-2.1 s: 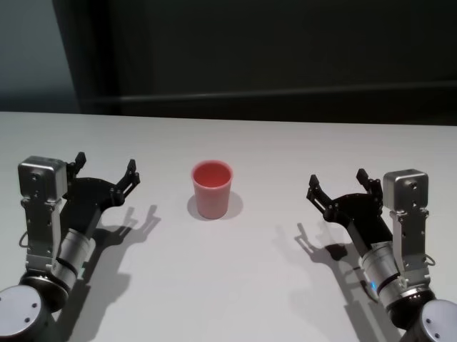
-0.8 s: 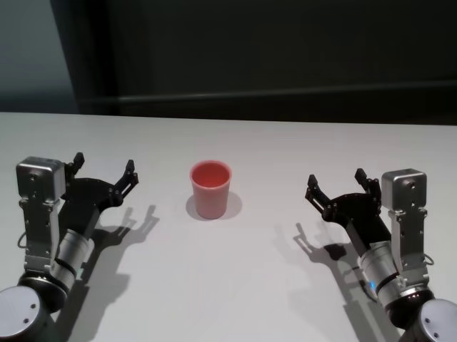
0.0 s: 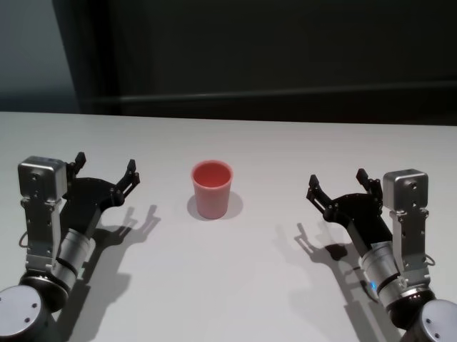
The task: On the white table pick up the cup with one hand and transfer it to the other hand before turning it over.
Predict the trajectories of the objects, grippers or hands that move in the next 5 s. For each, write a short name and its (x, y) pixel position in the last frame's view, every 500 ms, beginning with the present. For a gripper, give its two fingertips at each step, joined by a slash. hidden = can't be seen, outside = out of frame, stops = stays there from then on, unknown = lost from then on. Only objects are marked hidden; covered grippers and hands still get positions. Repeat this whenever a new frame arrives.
robot's left gripper: (84, 156)/(130, 163) (84, 156)/(130, 163) (84, 156)/(130, 163) (82, 149)/(129, 158) (81, 119)/(129, 137) (106, 92)/(149, 125) (156, 95)/(182, 142) (182, 105)/(190, 156) (191, 120)/(185, 168) (194, 145)/(178, 188) (199, 154)/(176, 191)

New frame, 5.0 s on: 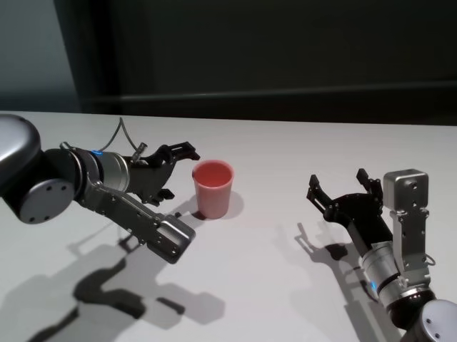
pink plastic cup: (211, 190) (211, 190) (211, 190) (211, 190) (212, 190) (215, 190) (220, 188) (221, 172) (223, 143) (224, 114) (231, 91)
robot's left gripper: (199, 154)/(176, 191) (211, 161)/(185, 196) (223, 169)/(195, 202) (225, 172)/(197, 203) (222, 178)/(199, 204) (217, 189)/(204, 204) (214, 194)/(209, 200) (217, 185)/(215, 188) (223, 162)/(222, 165) (228, 133)/(228, 136) (236, 111)/(236, 114)

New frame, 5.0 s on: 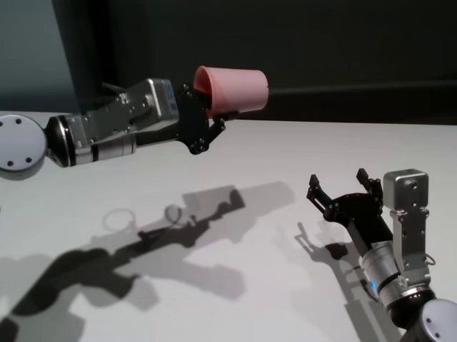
robot's left gripper: (236, 111)/(236, 114) (243, 108)/(244, 111) stops
robot's right gripper: (314, 175)/(358, 171) (314, 175)/(358, 171) (314, 175)/(358, 171) (314, 175)/(358, 171) (314, 175)/(358, 171) (312, 171)/(357, 166) (299, 151)/(344, 147) (286, 132)/(329, 133) (293, 125)/(329, 132) (301, 122)/(321, 135) (309, 118)/(313, 133)

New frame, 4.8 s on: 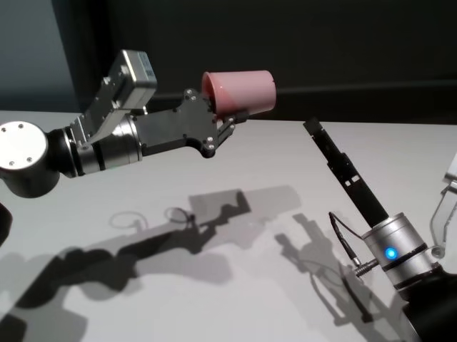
robot's right gripper: (307, 119)/(316, 134) (309, 115)/(307, 131) (299, 107)/(296, 124) (285, 95)/(282, 113) (275, 87)/(272, 105) (269, 81)/(265, 99) (266, 77)/(260, 95) (261, 75)/(253, 93) (257, 76)/(249, 93) stops

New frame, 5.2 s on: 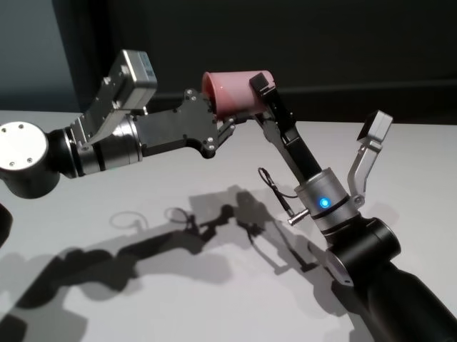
robot's left gripper: (246, 111)/(247, 114) (245, 111)/(247, 114) (245, 111)/(247, 114) (245, 111)/(247, 114) (246, 109)/(248, 115) (246, 102)/(254, 120) (243, 96)/(257, 132) (232, 99)/(251, 145) (198, 91)/(223, 135) (159, 76)/(191, 116) (155, 75)/(187, 115)

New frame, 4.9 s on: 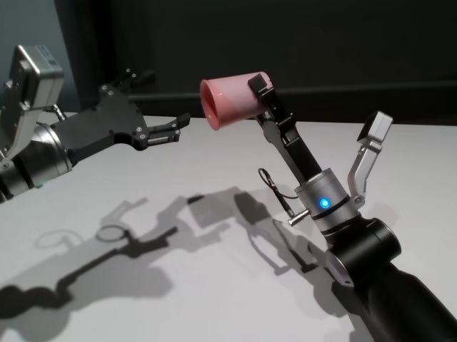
pink plastic cup: (235, 100) (235, 100) (233, 102) (233, 101) (233, 100) (235, 100) (235, 100) (233, 100) (234, 101) (237, 109) (238, 125)
robot's left gripper: (154, 75)/(186, 115) (152, 72)/(186, 111) (130, 82)/(167, 112) (100, 102)/(139, 122) (91, 123)/(130, 135) (97, 135)/(135, 143) (112, 140)/(148, 148) (118, 142)/(154, 151) stops
robot's right gripper: (253, 78)/(247, 91) (253, 77)/(247, 91) (253, 77)/(247, 91) (253, 77)/(247, 91) (253, 77)/(247, 91) (253, 77)/(247, 91) (253, 77)/(247, 91) (253, 78)/(247, 91) (253, 78)/(249, 91) (242, 83)/(249, 94) (229, 100)/(250, 105)

